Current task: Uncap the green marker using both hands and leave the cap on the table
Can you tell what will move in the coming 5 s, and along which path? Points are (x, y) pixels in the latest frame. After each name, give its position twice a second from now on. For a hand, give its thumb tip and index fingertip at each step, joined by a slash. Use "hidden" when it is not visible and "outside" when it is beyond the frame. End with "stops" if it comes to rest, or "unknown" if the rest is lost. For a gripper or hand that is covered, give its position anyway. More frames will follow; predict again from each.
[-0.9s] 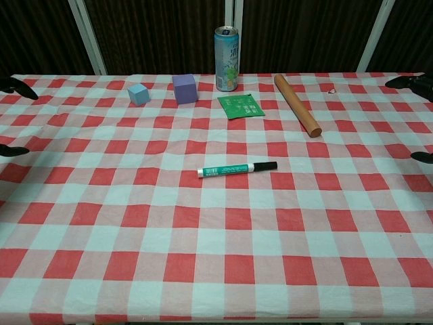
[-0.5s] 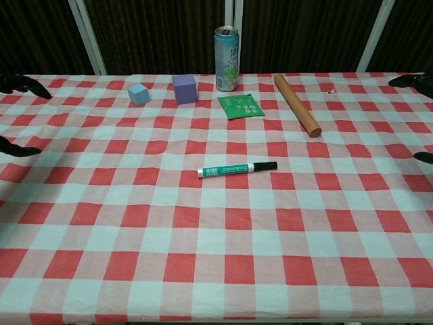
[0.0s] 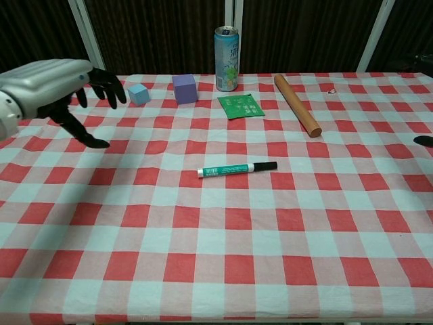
green marker: (229, 169) (229, 169) (229, 169) (228, 169) (227, 169) (233, 161) (254, 144) (269, 134) (263, 131) (265, 130) (265, 128)
black marker cap: (265, 166) (265, 166) (265, 166) (265, 167) (264, 167) (270, 158) (293, 139) (309, 129) (302, 127) (304, 125) (304, 124)
left robot hand: (108, 145)/(124, 102) (207, 175)/(214, 145) (215, 177)/(219, 152) (211, 179)/(213, 160) (208, 179)/(208, 163) (214, 172)/(214, 157) (234, 155)/(233, 141) (249, 146)/(247, 131) (243, 143)/(241, 128) (245, 142)/(242, 127) (245, 140)/(242, 125)
right robot hand: (415, 139)/(391, 66) (428, 133)/(416, 64) (432, 137)/(418, 68) (431, 140)/(417, 71) (430, 143)/(415, 74) (424, 142)/(409, 75) (392, 139)/(373, 88) (336, 138)/(319, 110) (305, 133)/(295, 116) (301, 133)/(292, 120) (300, 132)/(291, 119)

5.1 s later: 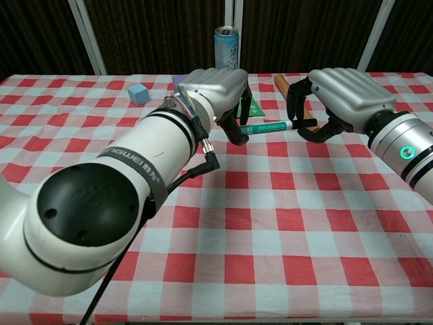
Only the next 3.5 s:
green marker: (265, 127) (263, 123) (246, 123) (231, 134) (223, 140) (223, 148) (221, 159) (219, 164)
black marker cap: (304, 123) (304, 119) (315, 111) (326, 136) (323, 156) (321, 160) stops
left robot hand: (246, 140)/(242, 125) (244, 135)/(241, 120) (227, 134)/(223, 120) (212, 144)/(210, 130) (205, 150)/(202, 136) (205, 157)/(203, 143) (198, 158)/(204, 129) (128, 129)/(129, 75)
right robot hand: (300, 131)/(291, 119) (298, 127)/(290, 114) (311, 119)/(315, 108) (322, 143)/(328, 132) (325, 158)/(314, 141) (362, 134)/(345, 101) (390, 119)/(379, 82) outside

